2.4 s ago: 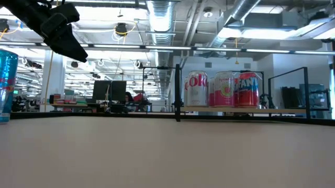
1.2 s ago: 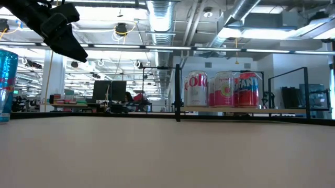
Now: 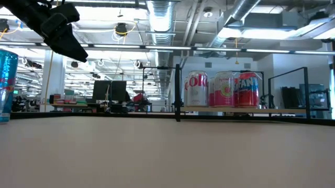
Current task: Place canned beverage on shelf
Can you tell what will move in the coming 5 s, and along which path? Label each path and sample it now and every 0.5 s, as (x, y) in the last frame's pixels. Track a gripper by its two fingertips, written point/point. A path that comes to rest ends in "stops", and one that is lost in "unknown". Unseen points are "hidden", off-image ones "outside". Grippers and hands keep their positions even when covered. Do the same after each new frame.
blue and silver Red Bull can: hidden hidden hidden hidden hidden hidden hidden hidden hidden (325, 55) (274, 73)
robot's right gripper: outside outside outside outside outside outside outside outside outside outside (279, 57)/(284, 62)

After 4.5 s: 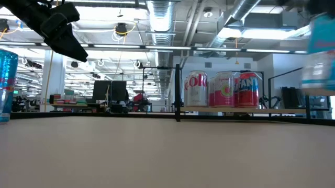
blue and silver Red Bull can: (325, 55) (274, 73) (274, 80) (280, 85) (282, 87) (281, 87) (280, 88) stops
robot's left gripper: (88, 60)/(88, 56) (88, 60)/(88, 56) (88, 60)/(88, 56) (88, 61)/(88, 57) (89, 68)/(89, 66) stops
robot's right gripper: outside (279, 57)/(284, 62) (279, 68)/(286, 70) (284, 73)/(291, 73) (283, 75)/(290, 75) (282, 75)/(289, 75) (280, 75)/(289, 75) (264, 47)/(274, 52) (284, 60)/(288, 61) (293, 74)/(294, 74) (289, 76)/(289, 76)

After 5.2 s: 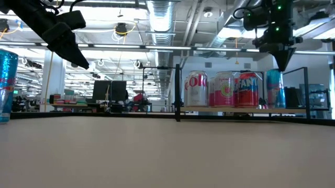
blue and silver Red Bull can: (276, 89) (274, 89) (273, 89) (272, 90) (272, 90) (270, 90) (267, 91) (263, 91) (261, 92) stops
robot's right gripper: (285, 76)/(285, 76) (284, 77)/(285, 77) (277, 79)/(277, 79) (277, 84)/(277, 84) (283, 83)/(283, 83) (276, 83)/(276, 83) (272, 84)/(272, 84) (270, 84)/(270, 84) (266, 84)/(266, 84) (264, 83)/(264, 83) (265, 82)/(266, 82)

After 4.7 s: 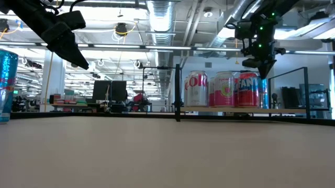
blue and silver Red Bull can: (2, 86) (2, 86) (2, 86) (2, 86) (2, 86) (2, 86) (2, 86) (3, 87) (30, 74) (57, 61) (97, 66)
robot's left gripper: (89, 67)/(89, 66) (90, 68)/(88, 65) (89, 54)/(81, 39) (48, 24)/outside (26, 39)/(35, 31) (15, 47)/(18, 44) (2, 62)/(4, 57) (3, 67)/(5, 60) outside (28, 55)/(27, 45) (117, 38)/(114, 23)
robot's right gripper: (264, 83)/(265, 83) (266, 75)/(266, 75) (246, 42)/(246, 43) (244, 48)/(244, 48) (241, 48)/(241, 48) (240, 54)/(240, 54) (239, 54)/(239, 54) stops

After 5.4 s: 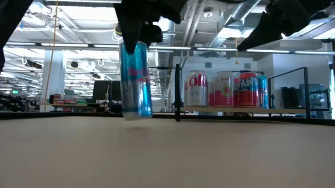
blue and silver Red Bull can: (136, 80) (132, 87) (136, 89) stops
robot's left gripper: (139, 61)/(132, 53) (138, 68)/(128, 59) (142, 69)/(133, 64) (144, 69)/(135, 64) (146, 67)/(137, 60) (135, 54)/(128, 42) (126, 27)/(123, 12) (118, 43)/(129, 21) (130, 64)/(147, 45) (139, 64)/(155, 42) (139, 64)/(155, 43)

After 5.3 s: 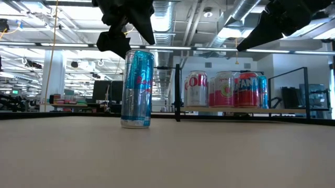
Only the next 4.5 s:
blue and silver Red Bull can: (138, 89) (137, 89) (137, 89) (136, 89) (152, 72) (195, 67) (241, 76) (231, 91) (236, 95) (236, 95)
robot's left gripper: (139, 64)/(154, 44) (139, 72)/(154, 55) (137, 73)/(152, 59) (138, 73)/(149, 61) (148, 62)/(157, 51) (197, 47)/(204, 35) (238, 54)/(244, 47) (232, 72)/(235, 66) (231, 72)/(236, 64) (217, 73)/(220, 66)
robot's right gripper: (238, 56)/(238, 56) (237, 56)/(237, 56) (237, 57)/(237, 57) (237, 57)/(237, 57) (237, 57)/(237, 57) (251, 56)/(251, 56) (264, 54)/(264, 54) stops

